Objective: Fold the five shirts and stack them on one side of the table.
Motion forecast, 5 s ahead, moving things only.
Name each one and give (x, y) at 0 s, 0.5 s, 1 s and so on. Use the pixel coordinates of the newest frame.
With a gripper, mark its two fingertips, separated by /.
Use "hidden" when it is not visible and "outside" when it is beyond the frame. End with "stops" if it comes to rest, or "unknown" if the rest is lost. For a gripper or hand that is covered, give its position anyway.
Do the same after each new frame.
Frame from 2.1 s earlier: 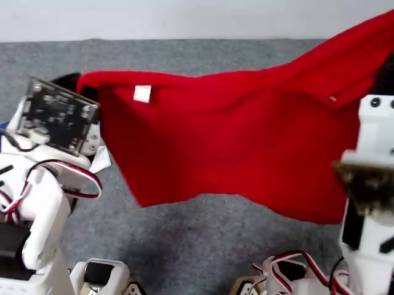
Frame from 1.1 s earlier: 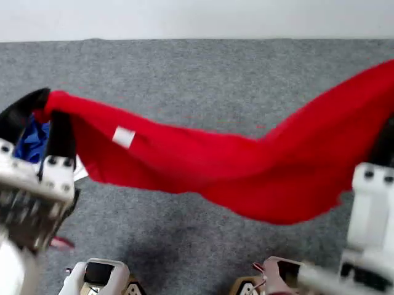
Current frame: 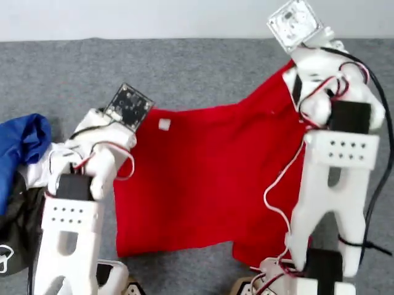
red shirt: (222, 172) (206, 129) (208, 144) (208, 155) (207, 161) (206, 164) stops
left gripper: (131, 115)/(126, 109) (123, 61)/(118, 58) (132, 95)/(127, 91) (129, 129)/(124, 126) (116, 154)/(111, 151) (118, 163)/(113, 160) (118, 169)/(113, 167) (116, 174)/(110, 172) (116, 164)/(106, 160) (117, 150)/(102, 145) (146, 151)/(131, 142)
right gripper: (305, 79)/(299, 82) (275, 50)/(270, 53) (275, 72)/(270, 75) (281, 113)/(277, 115) (287, 152)/(282, 154) (288, 184)/(284, 187) (289, 192)/(284, 194) (291, 191)/(284, 195) (292, 177)/(282, 181) (294, 160)/(280, 163) (310, 154)/(293, 155)

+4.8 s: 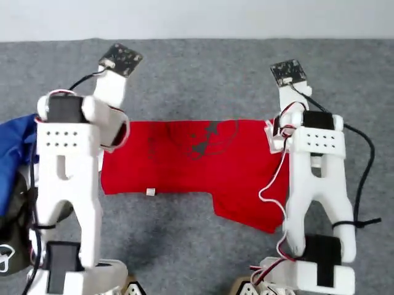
red shirt: (204, 164) (204, 164) (204, 164) (204, 164) (204, 164) (204, 164) (204, 164) (203, 161) (199, 156) (197, 154) (196, 154)
left gripper: (118, 142)/(100, 136) (188, 164)/(176, 153) (223, 183)/(214, 171) (233, 201)/(227, 188) (243, 215)/(237, 201) (239, 225)/(234, 209) (237, 224)/(233, 213) (245, 202)/(242, 197) (243, 174)/(240, 170) (227, 161)/(223, 157) (225, 155)/(218, 150)
right gripper: (294, 151)/(278, 153) (333, 158)/(316, 157) (353, 167)/(336, 164) (360, 175)/(344, 171) stops

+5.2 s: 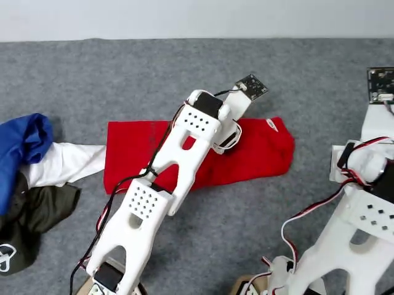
left gripper: (226, 154)/(217, 148) (228, 155)/(219, 147) (193, 123)/(180, 116) (142, 135)/(125, 129) (101, 162)/(83, 156) (92, 178)/(74, 173) (81, 180)/(62, 177) (62, 182)/(44, 182) (62, 181)/(43, 181) (107, 150)/(92, 149) (124, 138)/(110, 138)
right gripper: (358, 175)/(341, 170) (358, 175)/(341, 170) (318, 161)/(302, 162) (288, 155)/(275, 158) (272, 156)/(262, 159) (262, 156)/(253, 159) (236, 156)/(228, 159) (221, 157)/(213, 160) (222, 141)/(214, 144) (280, 127)/(272, 130) (341, 135)/(332, 133)

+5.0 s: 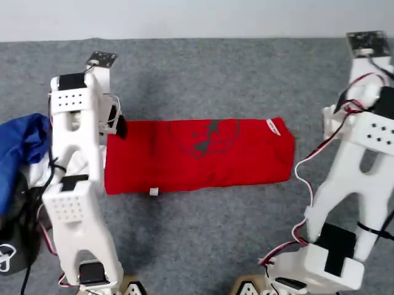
red shirt: (197, 155) (197, 155) (197, 155) (197, 155) (197, 155) (197, 155) (196, 154) (195, 153) (187, 150) (208, 148) (225, 149)
left gripper: (124, 138)/(110, 138) (105, 154)/(94, 152) (86, 147)/(75, 148) (96, 145)/(82, 145) (129, 151)/(108, 146) (134, 157)/(107, 149) (130, 152)/(120, 149) (127, 148)/(122, 146) (131, 134)/(126, 132) (195, 130)/(190, 127) (246, 135)/(241, 132)
right gripper: (341, 135)/(332, 133) (344, 138)/(336, 136) (344, 138)/(336, 136) (344, 138)/(336, 136) (344, 138)/(336, 136) (344, 138)/(336, 136) (344, 138)/(336, 136) (344, 138)/(336, 136) (345, 138)/(336, 136) (370, 149)/(361, 146) (381, 163)/(372, 160)

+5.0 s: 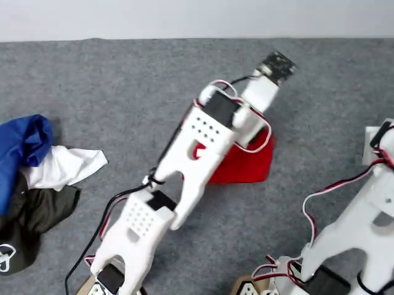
red shirt: (225, 149) (226, 150) (228, 150) (228, 150) (228, 150) (228, 151) (232, 157) (231, 157) (229, 157) stops
left gripper: (246, 135)/(241, 132) (247, 140)/(237, 132) (201, 121)/(185, 112) (134, 148)/(116, 142) (95, 171)/(76, 168) (89, 181)/(71, 178) (89, 182)/(71, 178) (91, 184)/(72, 180) stops
right gripper: (381, 163)/(372, 160) (376, 172)/(367, 169) (321, 164)/(312, 163) (267, 147)/(258, 149) (222, 143)/(214, 147) (215, 143)/(209, 146) (245, 155)/(239, 157) (223, 146)/(217, 149) (202, 138)/(196, 141) (206, 132)/(200, 136) (201, 137)/(195, 140)

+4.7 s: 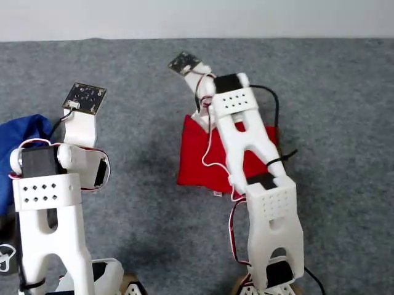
red shirt: (228, 157) (225, 157) (225, 157) (225, 157) (225, 157) (225, 157) (225, 157) (225, 157) (225, 155) (226, 151) (228, 146)
left gripper: (92, 186)/(74, 183) (92, 186)/(74, 183) (92, 186)/(74, 183) (91, 195)/(73, 191) (93, 201)/(75, 198) (95, 203)/(76, 199) stops
right gripper: (214, 130)/(208, 134) (192, 141)/(186, 144) (199, 129)/(193, 133) (240, 125)/(230, 126) (268, 131)/(254, 130) (276, 135)/(259, 134) (276, 140)/(259, 139) (269, 140)/(255, 140) (260, 136)/(254, 136) (261, 128)/(256, 128) (265, 123)/(260, 123)

